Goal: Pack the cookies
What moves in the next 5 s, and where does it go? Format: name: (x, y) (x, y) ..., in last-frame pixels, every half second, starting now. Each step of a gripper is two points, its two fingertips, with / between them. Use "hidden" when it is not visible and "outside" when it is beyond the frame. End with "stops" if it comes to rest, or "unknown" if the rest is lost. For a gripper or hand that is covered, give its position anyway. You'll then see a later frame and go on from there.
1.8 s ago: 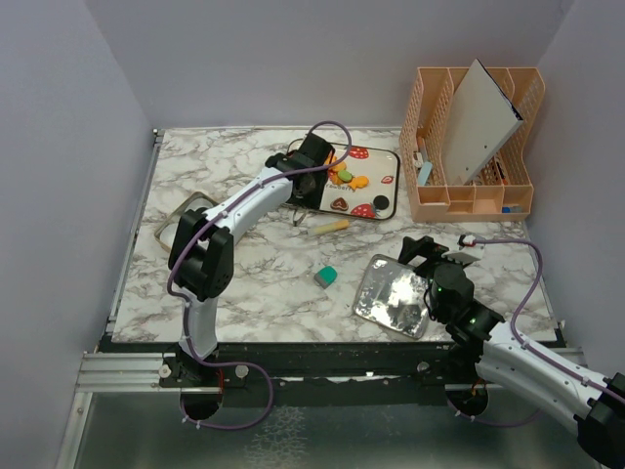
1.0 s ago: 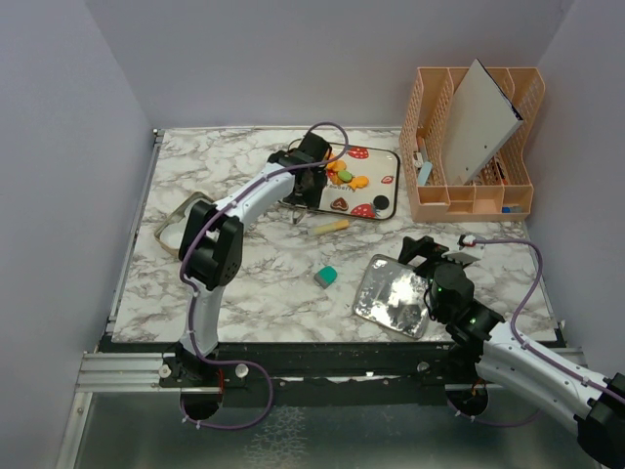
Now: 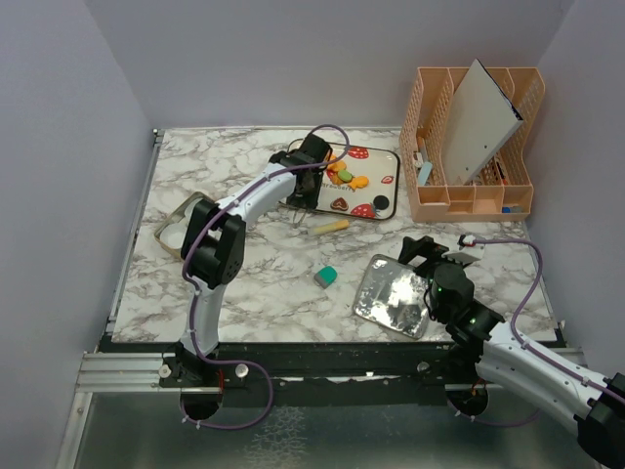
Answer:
metal tongs with black tips: (307, 200) (308, 197) (308, 193) (306, 196) (313, 210) (319, 215) (319, 215) (309, 202) (305, 189) (308, 181) (310, 177)
robot's left gripper: (300, 207)/(309, 209) (297, 200)/(310, 203) (298, 196)/(313, 199) (294, 203)/(310, 206) (302, 213)/(317, 217) (312, 222)/(326, 228) (315, 221)/(328, 227) (302, 206)/(317, 211) (292, 195)/(307, 198) (297, 192)/(312, 194) (299, 189)/(314, 192)
robot's right gripper: (407, 237)/(436, 249) (406, 238)/(436, 249) (406, 238)/(436, 249) (392, 241)/(423, 247) (363, 204)/(395, 208) (346, 187)/(379, 190) (346, 195)/(378, 198) (361, 202)/(393, 204) (375, 223)/(406, 224) (382, 223)/(413, 226) (383, 221)/(415, 225)

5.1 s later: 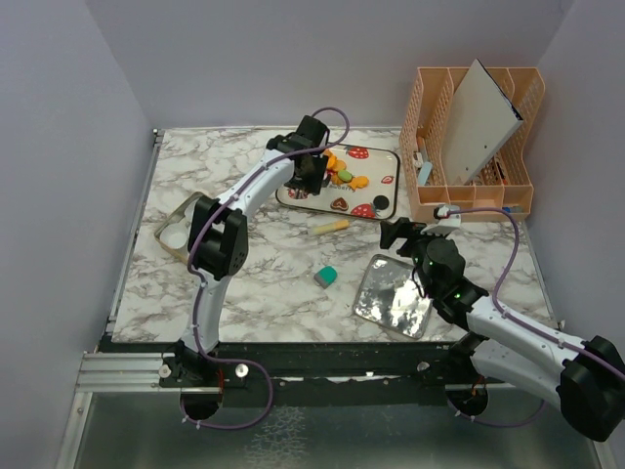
metal tongs with black tips: (311, 177) (307, 183) (298, 190) (302, 181) (315, 179) (323, 175) (324, 170) (321, 171) (319, 171) (314, 173) (287, 184)
orange fish-shaped cookie: (331, 160) (331, 160) (331, 160) (331, 160) (331, 160) (331, 160) (331, 160) (330, 160) (328, 159) (321, 158) (294, 161)
robot's left gripper: (299, 190)/(314, 193) (299, 195)/(309, 197) (288, 209)/(297, 212) (288, 191)/(304, 196) (303, 190)/(320, 193) (317, 186)/(331, 185) (317, 181)/(330, 179) (313, 179)/(327, 178) (316, 182)/(325, 181) (311, 186)/(319, 185) (290, 190)/(299, 189)

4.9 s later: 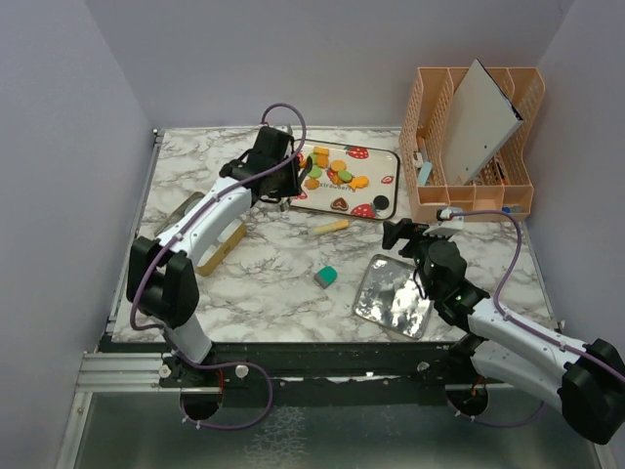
metal tongs with black tips: (294, 183) (237, 192) (228, 219) (220, 240) (220, 242) (220, 241) (221, 239) (221, 235) (240, 224) (279, 204) (295, 189)
orange fish-shaped cookie: (301, 160) (244, 168) hidden hidden hidden hidden hidden hidden hidden (229, 231) hidden
robot's left gripper: (289, 190)/(298, 189) (237, 202)/(247, 200) (216, 234)/(226, 232) (218, 250)/(228, 248) (217, 252)/(227, 251) (217, 249)/(227, 248) (218, 249)/(228, 248) (215, 249)/(230, 248) (223, 228)/(236, 227) (274, 211)/(287, 210) (308, 194)/(320, 193)

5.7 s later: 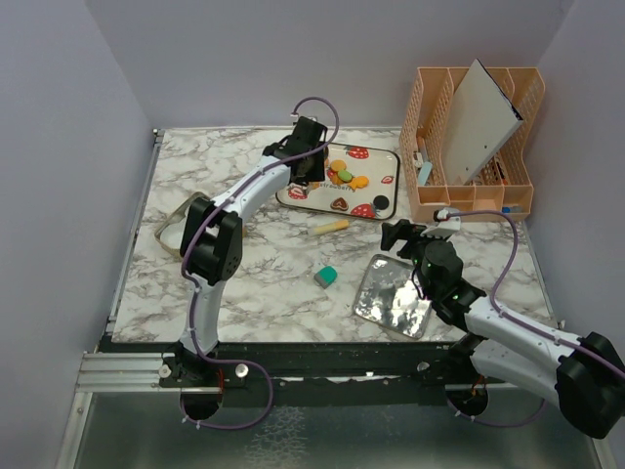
metal tongs with black tips: (313, 169) (317, 173) (319, 178) (320, 182) (310, 185) (285, 203) (252, 227) (224, 248) (215, 258) (212, 264) (211, 266)
robot's left gripper: (303, 177)/(318, 177) (309, 179)/(324, 180) (311, 185)/(325, 186) (312, 188)/(319, 189) (306, 183)/(314, 183) (285, 211)/(294, 211) (241, 231)/(249, 228) (226, 254)/(234, 250) (211, 269)/(219, 263) (209, 280)/(216, 274) (211, 278)/(218, 273)

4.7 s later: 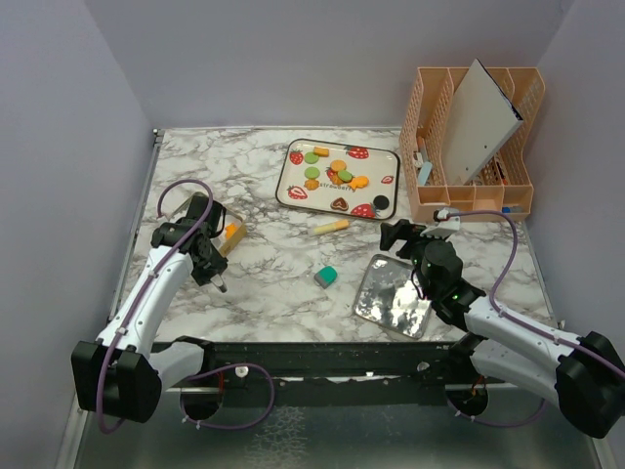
metal tongs with black tips: (211, 267) (211, 266) (212, 265) (212, 265) (214, 257) (228, 237) (267, 214) (293, 191) (301, 183) stops
robot's left gripper: (210, 279)/(218, 273) (209, 279)/(219, 271) (209, 278)/(219, 270) (211, 274)/(222, 267) (212, 273)/(223, 266) (224, 244)/(237, 239) (270, 224)/(282, 223) (285, 193)/(299, 193) (293, 187)/(308, 188) (294, 190)/(309, 191) (297, 192)/(308, 193)

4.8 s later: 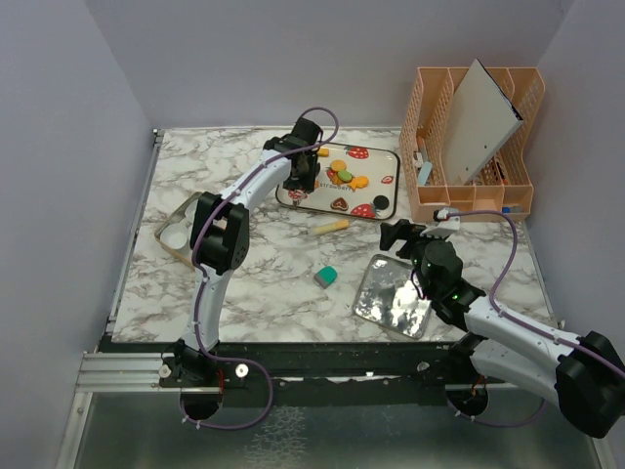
metal tongs with black tips: (305, 183) (303, 179) (290, 180) (259, 200) (209, 228) (192, 242) (188, 247) stops
robot's left gripper: (297, 191)/(307, 192) (296, 187)/(306, 188) (283, 186)/(294, 186) (254, 205)/(265, 204) (209, 232)/(219, 226) (193, 250)/(202, 244) (183, 259)/(192, 252) stops

